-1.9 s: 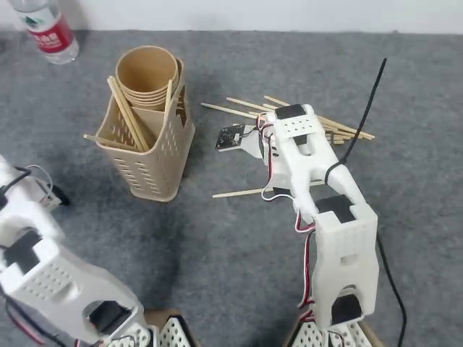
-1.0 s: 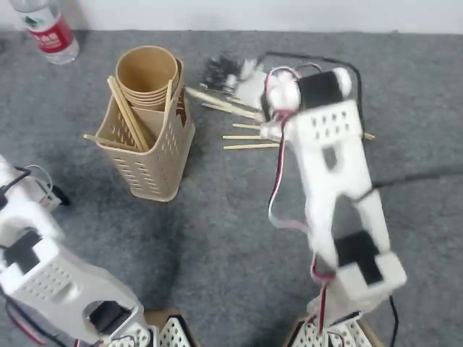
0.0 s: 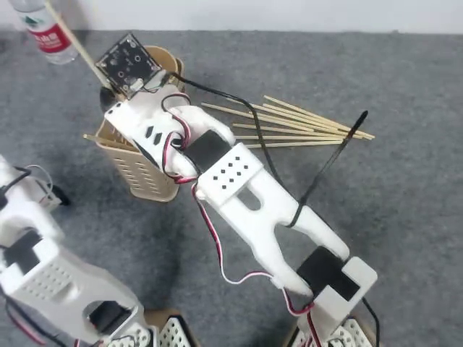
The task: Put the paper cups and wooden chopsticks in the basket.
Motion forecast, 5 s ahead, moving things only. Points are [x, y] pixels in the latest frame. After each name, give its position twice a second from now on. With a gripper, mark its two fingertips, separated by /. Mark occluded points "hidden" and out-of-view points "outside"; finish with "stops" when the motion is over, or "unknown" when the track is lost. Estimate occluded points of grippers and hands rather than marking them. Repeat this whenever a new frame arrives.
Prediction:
wooden chopstick: [96, 72] [145, 122] [147, 155] stops
wooden chopstick: [283, 115] [283, 115] [283, 115] [283, 115] [280, 111] [274, 124] [272, 129] [295, 46] [233, 48] [161, 81] [145, 89]
wooden chopstick: [318, 122] [318, 122] [318, 122] [318, 122] [318, 117] [310, 134] [310, 138] [307, 54] [229, 38] [155, 64] [139, 71]
wooden chopstick: [258, 117] [258, 117] [258, 117] [258, 117] [256, 120] [255, 132] [255, 134] [255, 134] [255, 134] hidden hidden
wooden chopstick: [292, 132] [292, 132] [292, 132] [292, 132] [292, 132] [290, 142] [289, 148] [289, 148] [289, 148] hidden hidden
wooden chopstick: [283, 138] [283, 138] [283, 138] [283, 138] [283, 138] [281, 144] [281, 148] [281, 148] [281, 148] hidden hidden
wooden chopstick: [305, 125] [305, 125] [305, 125] [305, 125] [305, 129] [304, 145] [306, 150] [306, 150] [306, 150] [306, 150] hidden
right gripper: [104, 90]/[110, 85] [155, 77]/[174, 65] [303, 98]/[320, 85] [317, 133]/[333, 116] [313, 133]/[323, 111] [313, 140]/[318, 121] [313, 143]/[315, 136] [319, 66]/[323, 60] [231, 57]/[240, 51] [160, 94]/[172, 87] [154, 111]/[165, 103]

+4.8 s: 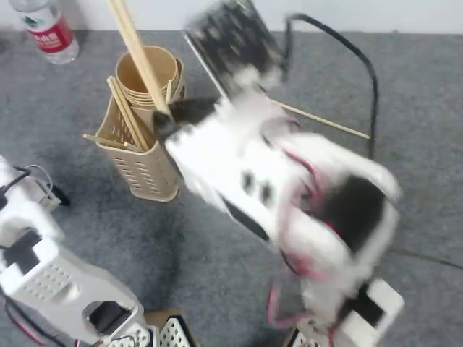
wooden chopstick: [147, 155] [147, 155] [147, 155] [148, 155] [151, 156] [154, 157] [155, 156] [157, 151] stops
wooden chopstick: [155, 94] [131, 81] [108, 68] [92, 64] [98, 90] [104, 115] [97, 126] [99, 123] stops
wooden chopstick: [148, 74] [125, 68] [102, 62] [92, 60] [113, 77] [133, 94] [166, 126] stops
right gripper: [157, 113]/[170, 106] [149, 107]/[158, 99] [135, 98]/[142, 90] [110, 85]/[119, 76] [118, 102]/[132, 87] [126, 120]/[144, 98] [151, 114]/[173, 88] [269, 78]/[294, 64] [305, 93]/[326, 80] [321, 122]/[336, 105] [327, 137]/[334, 127]

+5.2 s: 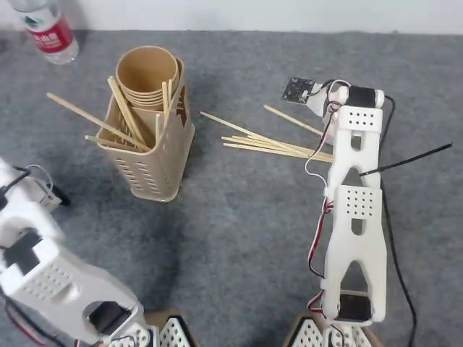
wooden chopstick: [99, 122] [99, 122] [99, 122] [99, 122] [99, 122] [99, 120] [99, 119] hidden hidden [157, 134] [148, 130]
wooden chopstick: [315, 131] [318, 72] [286, 69] [176, 100] [78, 74] [113, 103] [133, 120] [133, 120] hidden [133, 120] [133, 120]
right gripper: [327, 140]/[330, 134] [319, 75]/[323, 70] [262, 38]/[272, 31] [170, 106]/[179, 99] [84, 89]/[92, 81] [86, 109]/[105, 85] [78, 130]/[93, 89] [81, 127]/[92, 90] [83, 116]/[101, 85] [162, 77]/[178, 61] [298, 81]/[315, 64]

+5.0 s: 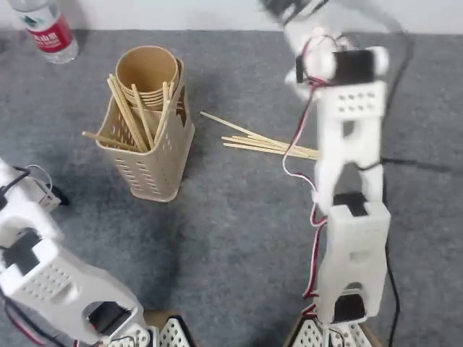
wooden chopstick: [148, 130] [148, 130] [148, 130] [148, 130] [148, 130] [148, 130] hidden hidden hidden hidden [136, 125]
wooden chopstick: [255, 134] [255, 134] [255, 134] [255, 134] [265, 128] [281, 94] [244, 71] [173, 66] [103, 61] [119, 95] [132, 123]
wooden chopstick: [289, 148] [289, 148] [289, 148] [289, 149] [284, 138] [289, 101] [249, 76] [175, 66] [101, 56] hidden hidden
wooden chopstick: [281, 148] [281, 148] [281, 148] [281, 149] [285, 140] [287, 127] [281, 134] [272, 153] [262, 171] stops
right gripper: [298, 81]/[315, 64] [290, 112]/[303, 93] [281, 142]/[291, 123] [281, 153]/[287, 141] [286, 143]/[289, 135] [291, 105]/[294, 97] [247, 78]/[253, 71] [171, 69]/[180, 62] [95, 59]/[106, 54] [113, 87]/[129, 73] [156, 109]/[176, 91]

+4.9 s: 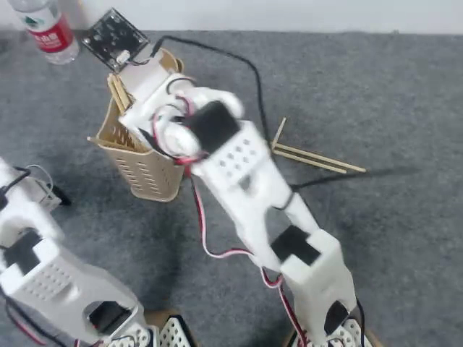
wooden chopstick: [262, 171] [262, 171] [262, 171] [262, 173] [261, 174] [275, 169] [282, 128] [208, 93] [134, 58] [94, 61] [126, 153]
wooden chopstick: [287, 155] [287, 155] [287, 155] [287, 156] [287, 157] [279, 168] [281, 121] [206, 86] [132, 52] [93, 56] [127, 153]
right gripper: [127, 108]/[148, 88] [269, 110]/[291, 100] [268, 153]/[287, 143] [263, 155]/[282, 145] [259, 156]/[278, 146] [265, 163]/[271, 158] [266, 110]/[272, 105] [193, 73]/[202, 67] [120, 36]/[132, 29] [85, 59]/[98, 51] [84, 90]/[107, 72]

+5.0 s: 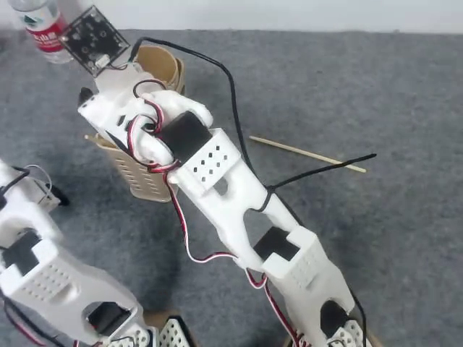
wooden chopstick: [307, 154] [307, 154] [307, 154] [309, 145] [314, 123] [319, 101] [223, 88] [101, 78] [61, 130] [65, 90] [64, 68]
right gripper: [84, 90]/[107, 72] [218, 65]/[240, 52] [274, 117]/[289, 100] [309, 140]/[319, 124] [315, 122]/[321, 111] [320, 104]/[324, 98] [224, 96]/[229, 91] [102, 91]/[110, 85] [59, 136]/[65, 129] [67, 95]/[71, 90] [88, 88]/[93, 82]

